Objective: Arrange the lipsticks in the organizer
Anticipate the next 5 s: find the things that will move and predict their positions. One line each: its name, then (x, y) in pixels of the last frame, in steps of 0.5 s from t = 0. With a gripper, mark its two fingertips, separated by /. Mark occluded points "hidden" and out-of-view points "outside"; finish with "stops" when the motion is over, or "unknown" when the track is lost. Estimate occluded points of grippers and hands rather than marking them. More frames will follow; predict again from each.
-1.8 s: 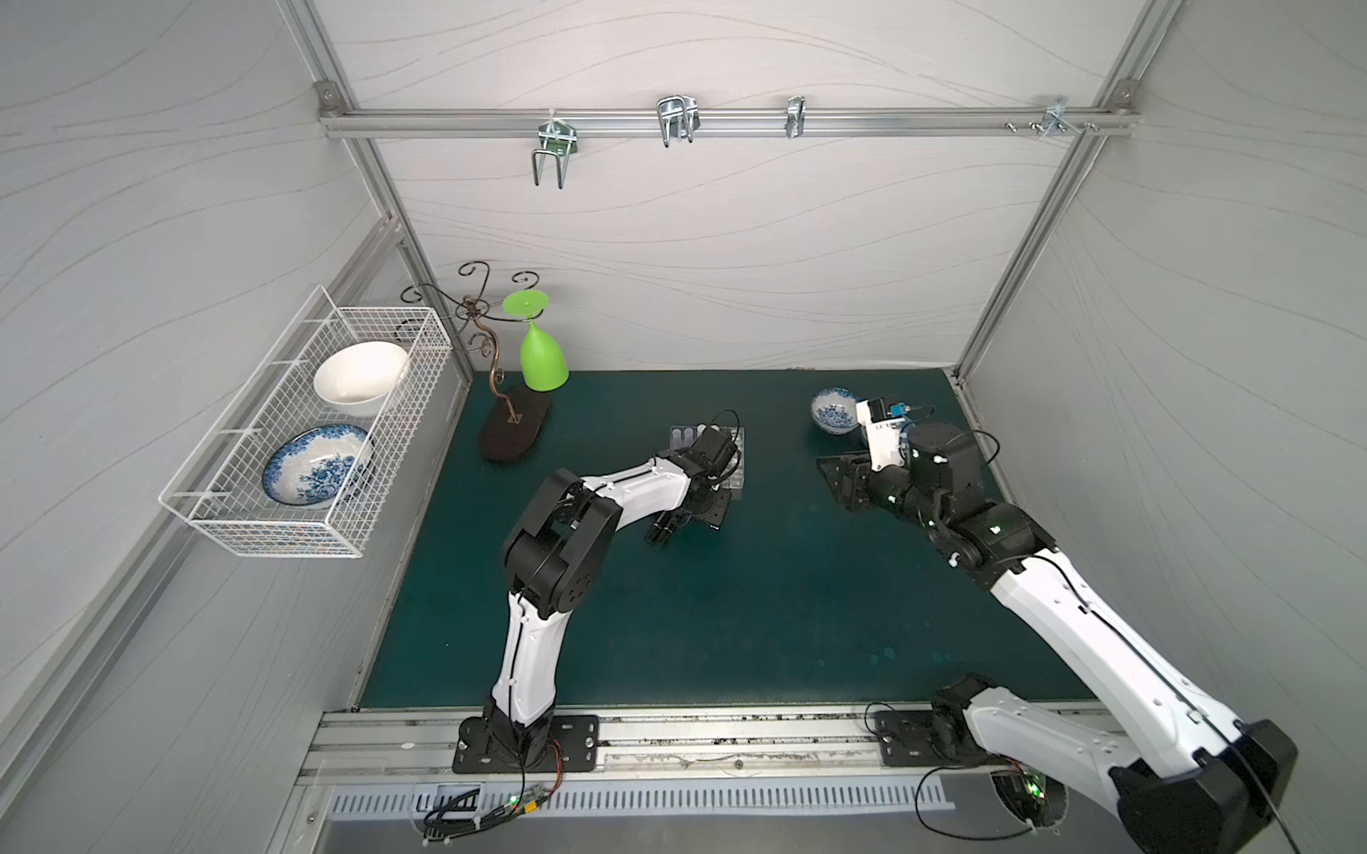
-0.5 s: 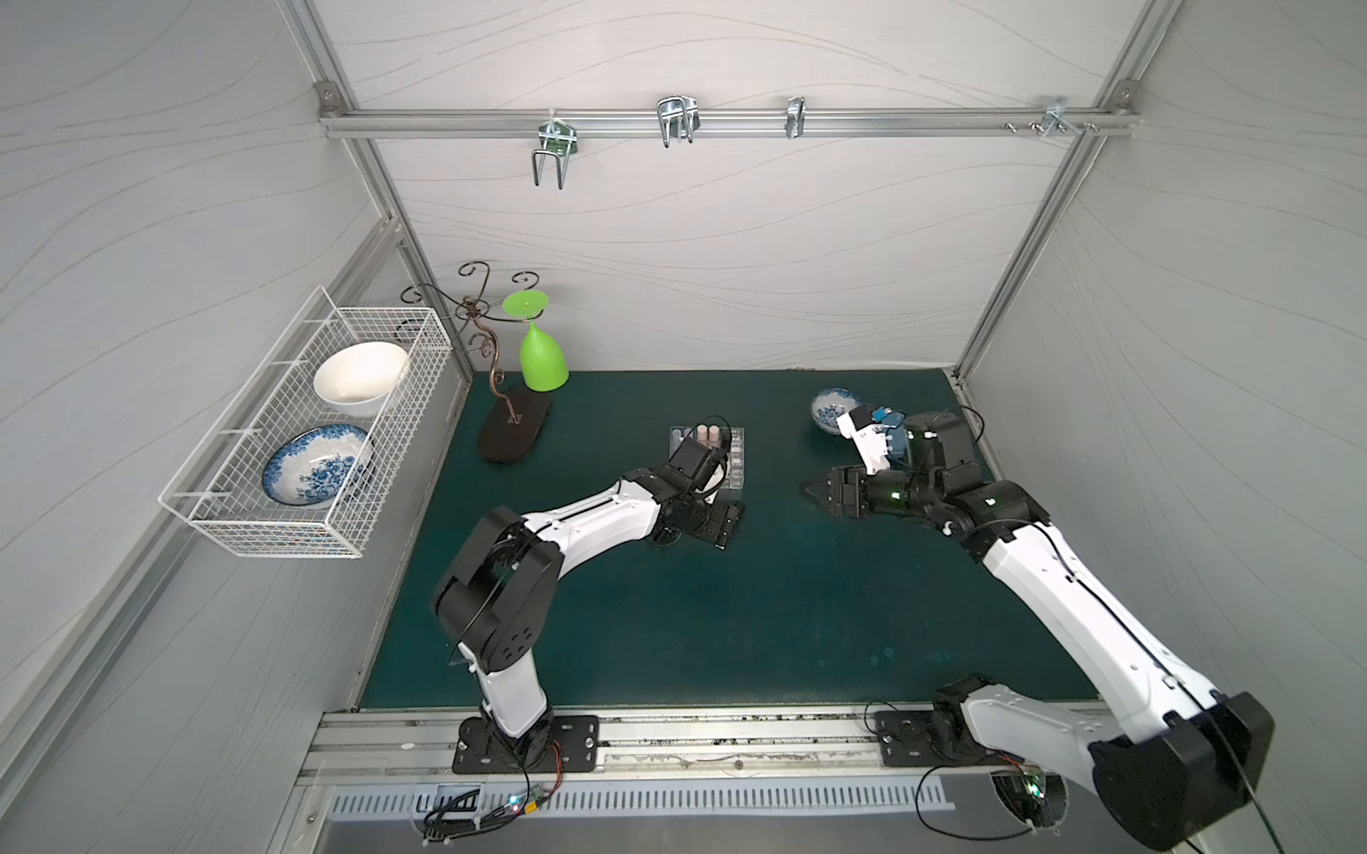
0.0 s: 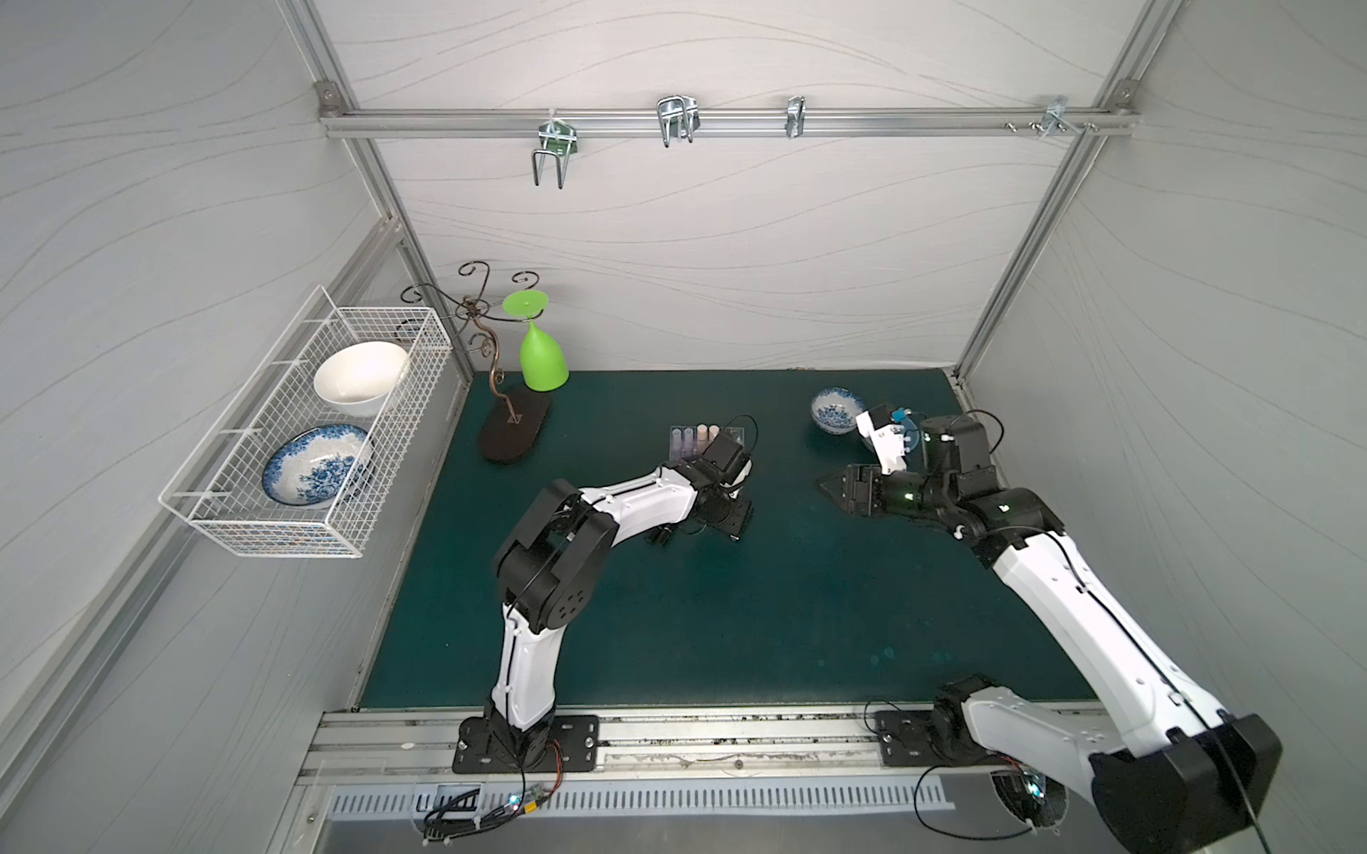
black lipstick: (739, 523) (739, 523) (747, 516) (759, 505) (756, 508) (754, 506) (752, 466) (737, 448) stops
left gripper: (733, 529)/(741, 534) (733, 532)/(741, 534) (738, 523)/(744, 529) (752, 511)/(753, 522) (752, 512)/(752, 523) (748, 510)/(750, 527) (718, 496)/(712, 525) (681, 492)/(677, 525) stops
right gripper: (818, 483)/(837, 504) (822, 485)/(842, 506) (804, 486)/(821, 504) (778, 487)/(791, 501) (763, 489)/(772, 500) (757, 491)/(763, 498) (754, 451)/(759, 458) (736, 433)/(740, 442) stops

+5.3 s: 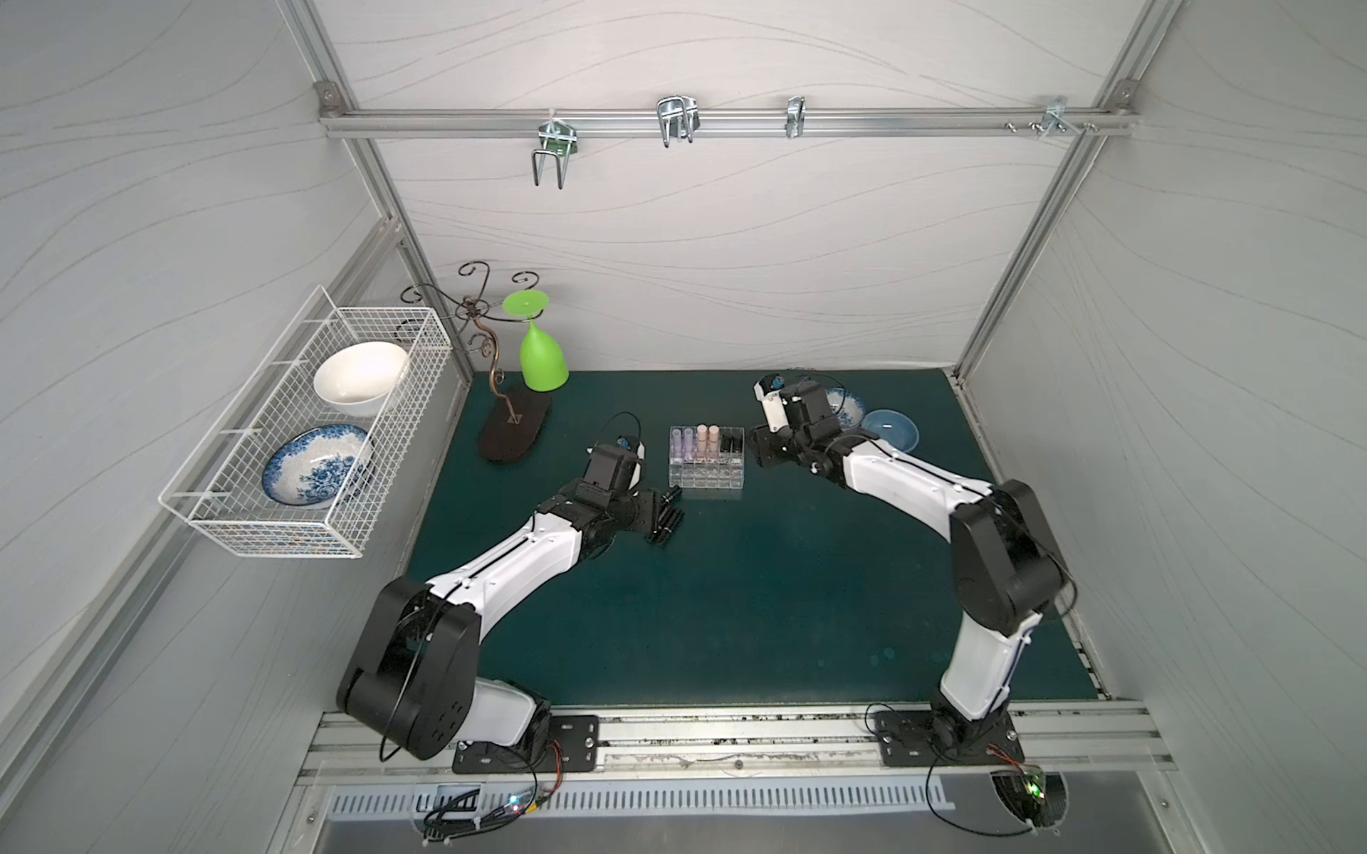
black lipstick: (671, 500) (671, 500) (671, 500) (664, 500) hidden hidden (677, 486) (730, 490) (735, 492) (735, 485) (737, 471)
left gripper: (662, 497)/(658, 527) (669, 489)/(664, 517) (675, 491)/(669, 510) (666, 493)/(662, 508) (656, 493)/(653, 506) (652, 490)/(649, 502) (678, 488)/(675, 499) (728, 491)/(724, 503) (733, 494)/(727, 507) (718, 487)/(713, 509) (686, 478)/(681, 510)
right gripper: (752, 436)/(760, 461) (790, 457)/(807, 491) (803, 470)/(822, 506) (799, 472)/(822, 508) (799, 474)/(822, 510) (792, 476)/(814, 508) (770, 478)/(788, 500) (744, 478)/(756, 488) (739, 477)/(747, 485) (738, 469)/(744, 477) (735, 455)/(742, 462)

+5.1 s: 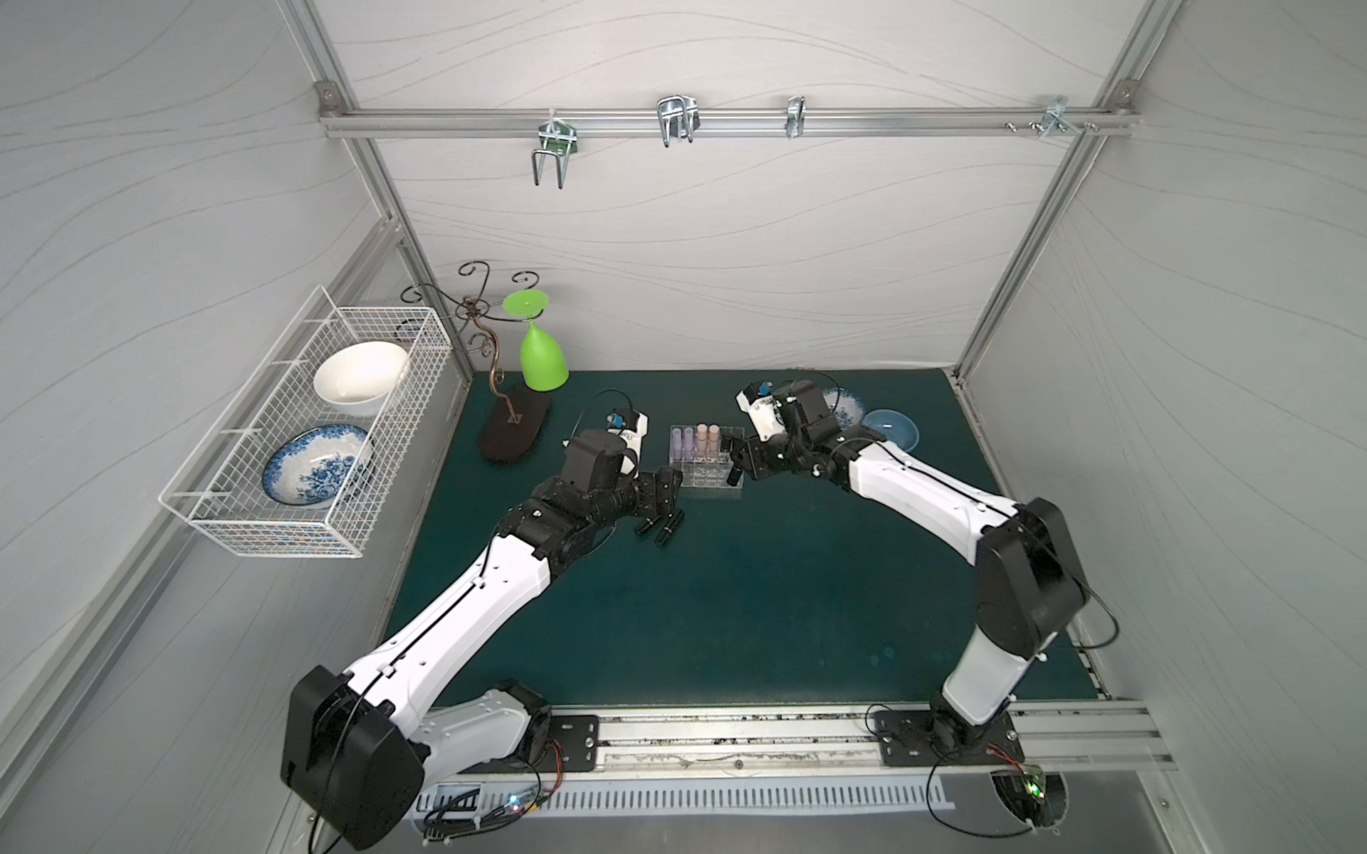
black lipstick: (671, 527) (671, 527) (671, 527) (671, 527) (672, 528) (680, 531) (692, 523) (706, 508) (720, 493) (731, 494) (737, 501)
left gripper: (679, 476)/(675, 510) (673, 483)/(671, 517) (670, 485)/(667, 519) (665, 504)/(665, 533) (662, 541)/(676, 547) (670, 545)/(683, 548) (682, 538)/(692, 541) (698, 523)/(703, 529) (714, 508)/(713, 517) (725, 505)/(722, 516) (732, 511)/(727, 523)
right gripper: (735, 453)/(741, 459) (731, 438)/(737, 446) (727, 439)/(737, 451) (732, 443)/(747, 466) (765, 450)/(780, 478) (766, 456)/(781, 486) (772, 459)/(787, 487) (780, 459)/(797, 483) (789, 459)/(806, 480) (770, 467)/(784, 483) (741, 477)/(749, 487)

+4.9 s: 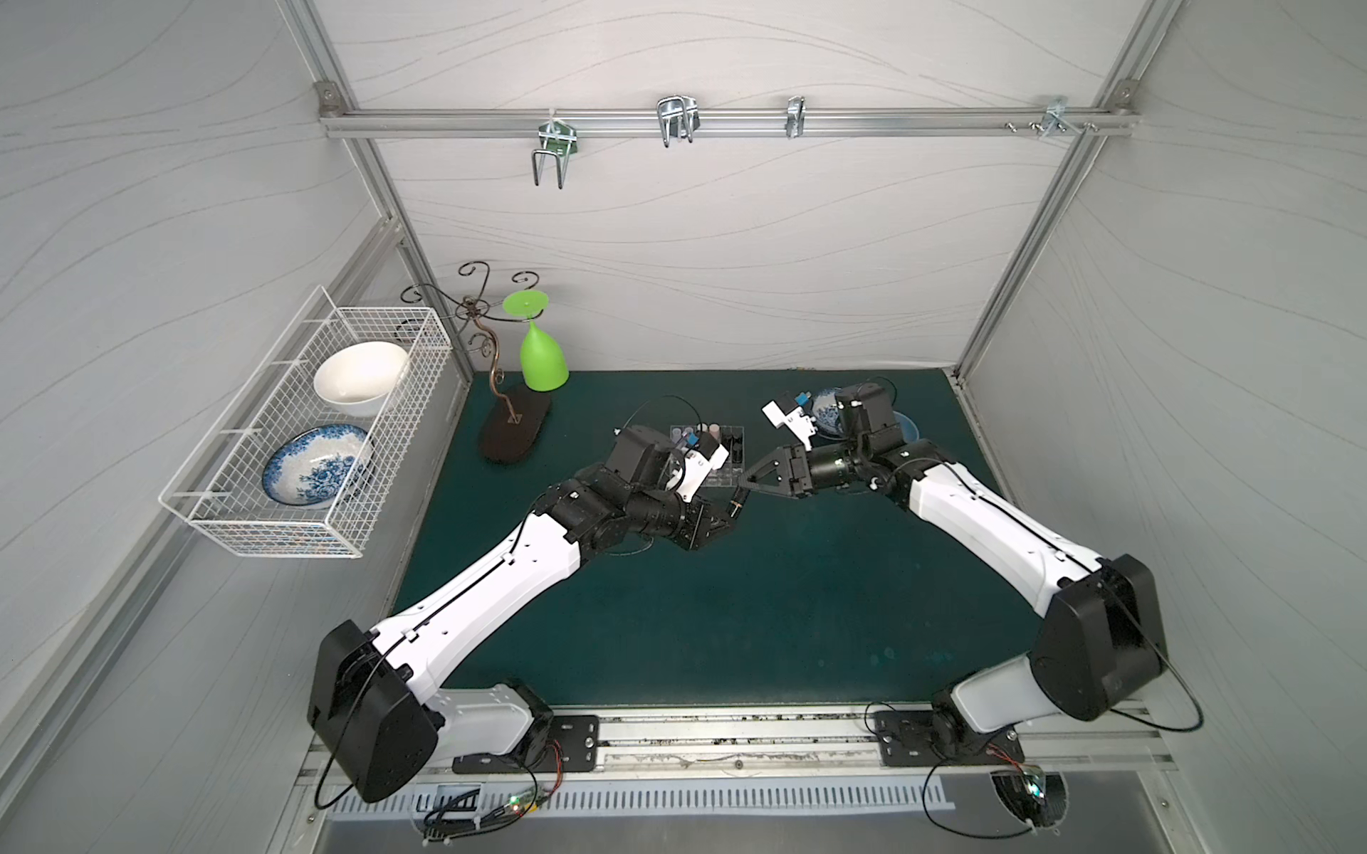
black lipstick: (737, 504) (739, 491) (731, 472) (728, 464) (725, 456) stops
left gripper: (733, 510)/(728, 521) (728, 512)/(722, 532) (677, 512)/(673, 544) (670, 508)/(666, 541) (663, 504)/(659, 537) (660, 502)/(656, 536) (660, 502)/(656, 536) (654, 527)/(669, 532) (654, 535)/(665, 538) (660, 531)/(667, 535) (671, 518)/(673, 526)
right gripper: (741, 478)/(750, 489) (739, 472)/(745, 480) (728, 453)/(735, 461) (723, 451)/(730, 460) (718, 449)/(726, 459) (724, 447)/(734, 463) (739, 445)/(751, 469) (748, 483)/(765, 512) (751, 489)/(768, 518) (752, 486)/(770, 513) (753, 478)/(772, 501)

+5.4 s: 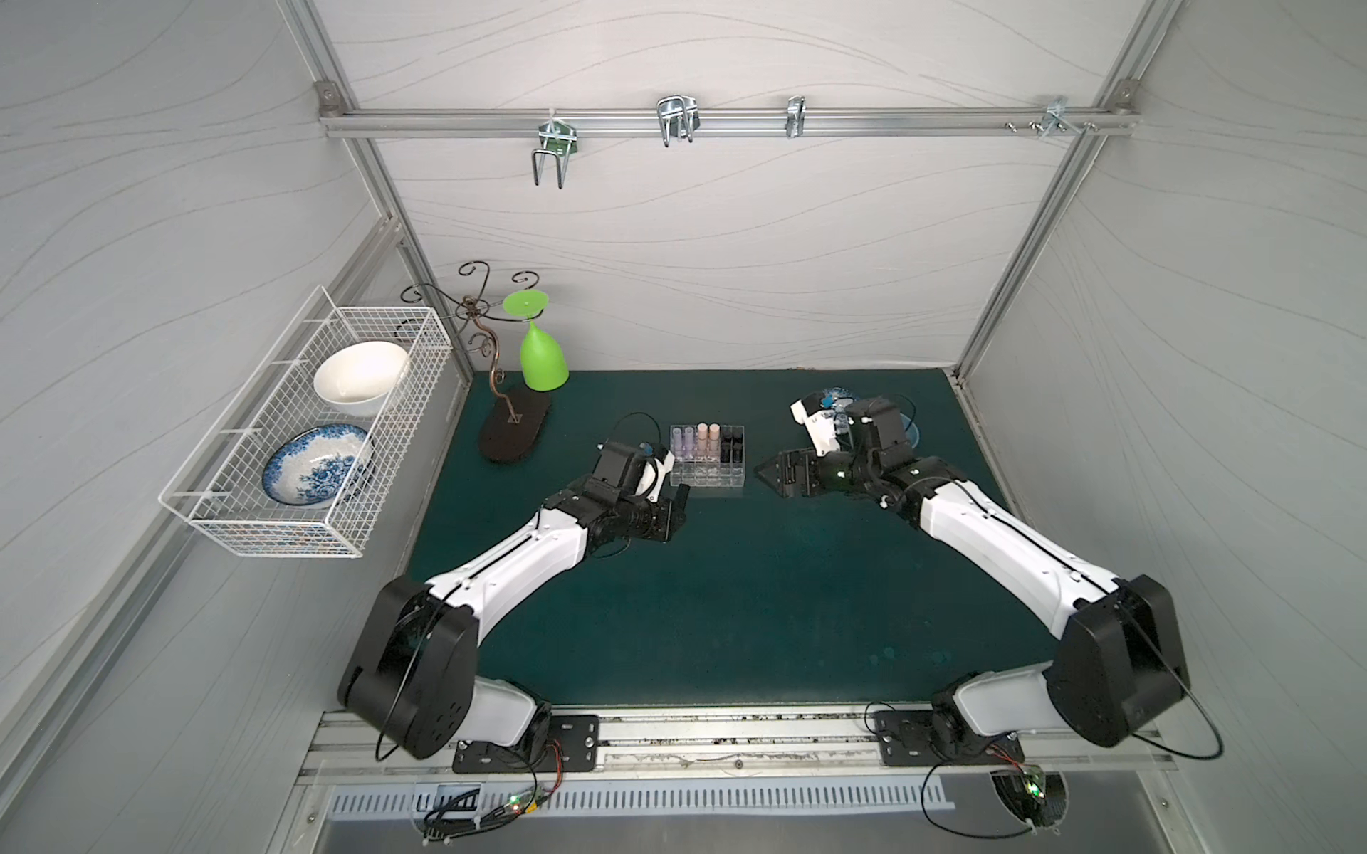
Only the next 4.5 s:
black lipstick: (681, 502) (722, 502) (734, 512) (733, 510) (718, 482) (713, 458) stops
left gripper: (679, 508)/(677, 519) (718, 514)/(715, 525) (730, 521)/(726, 531) (725, 523)/(718, 540) (687, 510)/(679, 540) (669, 503)/(662, 539) (669, 502)/(662, 538) (657, 500)/(652, 535) (612, 491)/(611, 522) (577, 525)/(575, 553)
right gripper: (754, 472)/(773, 491) (738, 494)/(747, 503) (733, 491)/(739, 500) (731, 489)/(739, 496) (714, 463)/(721, 470) (708, 444)/(715, 451) (708, 439)/(715, 449) (718, 439)/(728, 461) (782, 445)/(789, 473) (863, 523)/(865, 553)

